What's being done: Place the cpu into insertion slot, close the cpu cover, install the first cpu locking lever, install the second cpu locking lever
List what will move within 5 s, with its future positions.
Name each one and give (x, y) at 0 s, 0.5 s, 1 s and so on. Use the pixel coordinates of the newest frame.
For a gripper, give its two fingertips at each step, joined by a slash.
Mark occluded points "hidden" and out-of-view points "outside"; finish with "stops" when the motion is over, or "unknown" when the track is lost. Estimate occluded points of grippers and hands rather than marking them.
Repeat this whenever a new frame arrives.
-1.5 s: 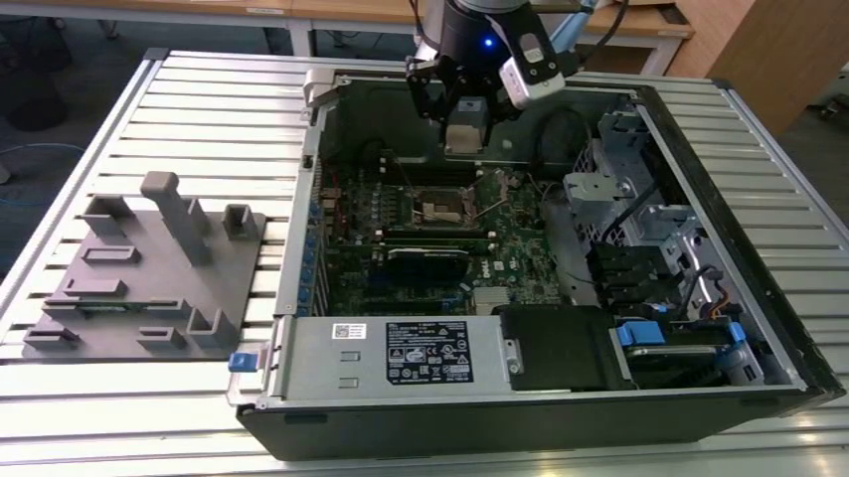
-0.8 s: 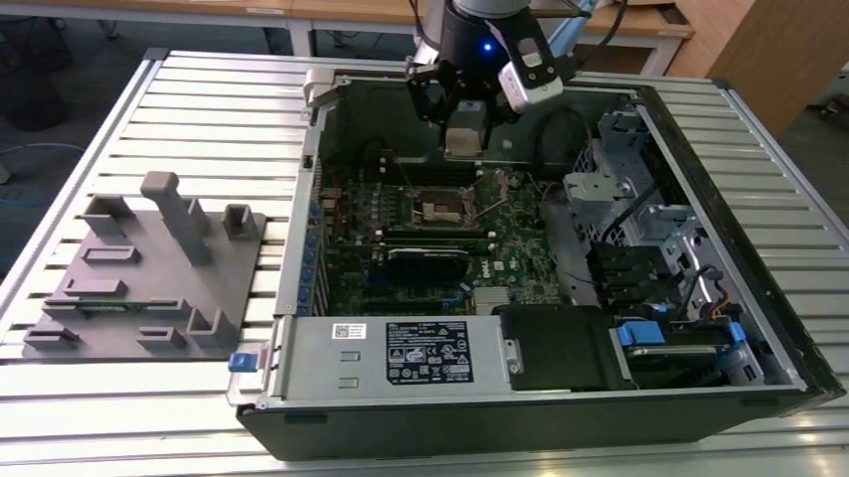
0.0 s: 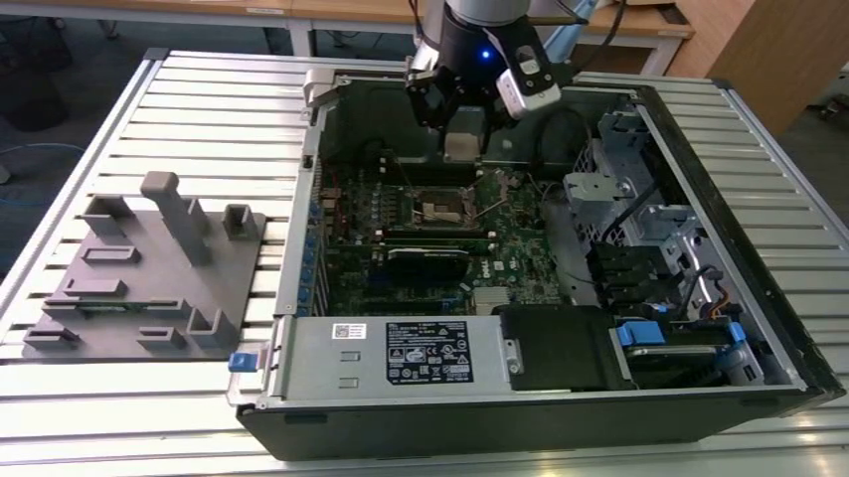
silver CPU chip: (462, 147) (460, 150) (460, 153) (459, 155) (459, 157) (458, 159) (457, 161) stops
gripper: (478, 158)/(444, 158) (478, 161)/(443, 161) (477, 164)/(443, 164) (476, 167)/(442, 167) (476, 169)/(442, 169) (475, 171)/(441, 172) stops

